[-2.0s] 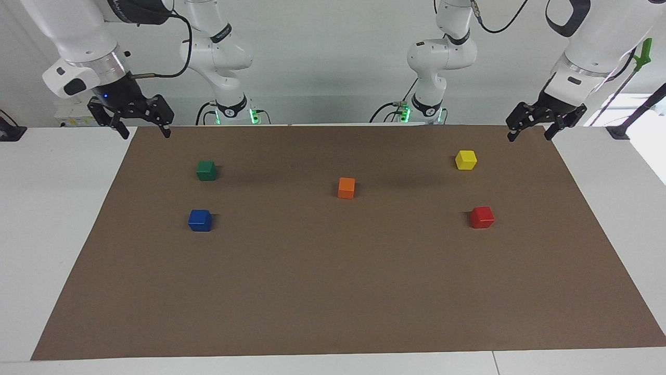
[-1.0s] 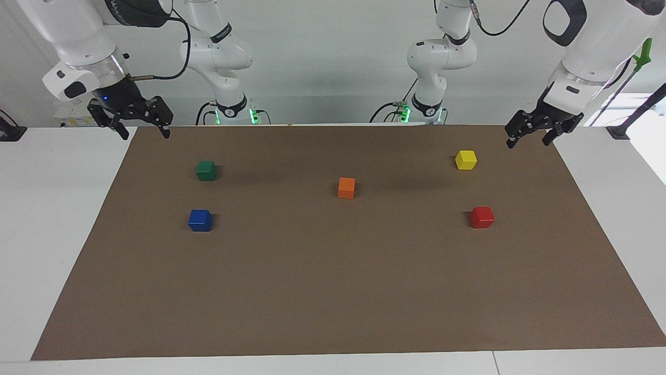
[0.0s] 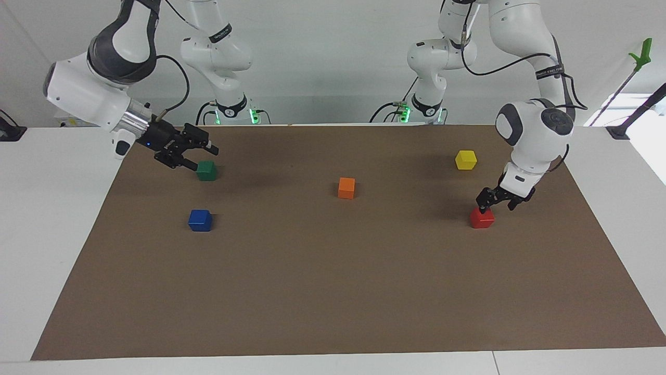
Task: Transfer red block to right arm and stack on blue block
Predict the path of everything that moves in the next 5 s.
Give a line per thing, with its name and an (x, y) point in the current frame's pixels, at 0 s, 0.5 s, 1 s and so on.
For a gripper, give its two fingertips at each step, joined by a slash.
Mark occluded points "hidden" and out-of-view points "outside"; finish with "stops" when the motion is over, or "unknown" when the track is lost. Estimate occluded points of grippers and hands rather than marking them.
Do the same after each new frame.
red block: (482, 218) (482, 217) (483, 206) (435, 146) (376, 113) (346, 109) (335, 109) (333, 113) (334, 115) stops
robot's left gripper: (483, 211)/(510, 207) (474, 222)/(498, 219) (474, 213)/(486, 207) (436, 156)/(440, 145) (372, 124)/(368, 110) (346, 127)/(338, 113) (337, 125)/(329, 112) (336, 129)/(329, 117) (337, 128)/(330, 116) (338, 128)/(329, 114) (366, 131)/(352, 109)
robot's right gripper: (197, 167)/(217, 153) (234, 166)/(240, 146) (276, 141)/(269, 118) (298, 132)/(280, 114) (322, 126)/(301, 113) (332, 119)/(308, 109) (339, 119)/(318, 110) (343, 115)/(323, 108) (344, 112)/(332, 108) stops

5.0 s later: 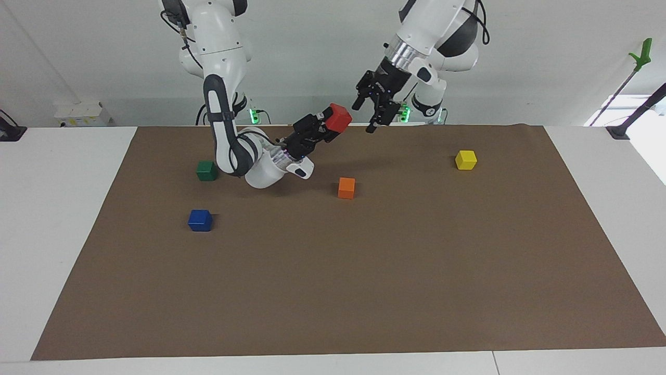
red block: (337, 119) (316, 138) (273, 156) (233, 170) (198, 188) (195, 207) (201, 210) (197, 210) stops
robot's left gripper: (367, 131)/(353, 109) (437, 155)/(424, 134) (477, 160)/(463, 141) (478, 156)/(488, 139) (513, 154)/(541, 142) (504, 145)/(537, 138) (497, 149)/(530, 145) (493, 147)/(525, 144) stops
robot's right gripper: (345, 116)/(332, 110) (322, 136)/(315, 129) (276, 156)/(278, 145) (228, 173)/(241, 164) (189, 188)/(209, 185) (185, 207)/(207, 207) (192, 210)/(212, 211) (189, 210)/(210, 211) stops

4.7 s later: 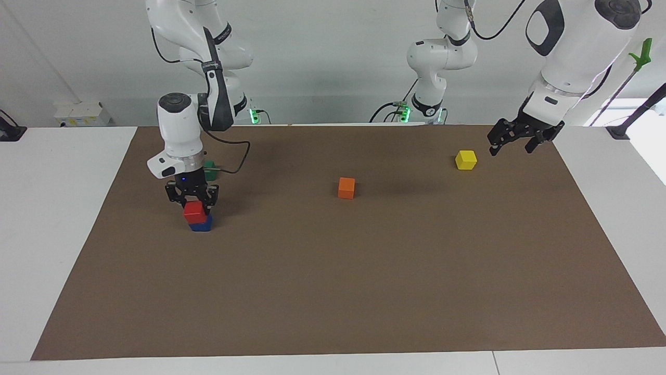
robot's right gripper: (187, 211)/(206, 213) (184, 211)/(203, 214) (186, 211)/(203, 214) (187, 211)/(204, 214) (184, 211)/(206, 214) (174, 209)/(204, 213) (152, 181)/(188, 182) (145, 148)/(182, 149) (125, 136)/(164, 135) (125, 131)/(165, 131) (123, 127)/(163, 127)

